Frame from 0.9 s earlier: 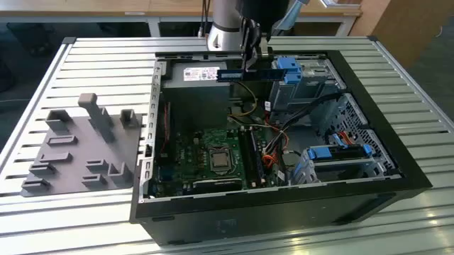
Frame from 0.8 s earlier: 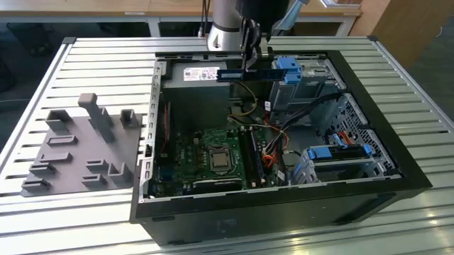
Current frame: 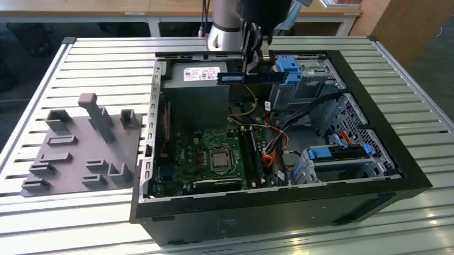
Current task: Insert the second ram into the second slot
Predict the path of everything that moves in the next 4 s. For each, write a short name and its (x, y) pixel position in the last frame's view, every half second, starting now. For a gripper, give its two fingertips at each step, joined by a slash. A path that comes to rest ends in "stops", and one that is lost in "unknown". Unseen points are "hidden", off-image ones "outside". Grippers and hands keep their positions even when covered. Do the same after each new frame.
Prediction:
blue RAM stick: (252, 78) (252, 80) (253, 82) (253, 84) (253, 86) (254, 87) (255, 88) stops
gripper: (248, 80)/(248, 81) (249, 83)/(249, 85) (250, 86)/(250, 88) (250, 87)/(250, 88) (250, 88)/(250, 89) (250, 88)/(250, 90) stops

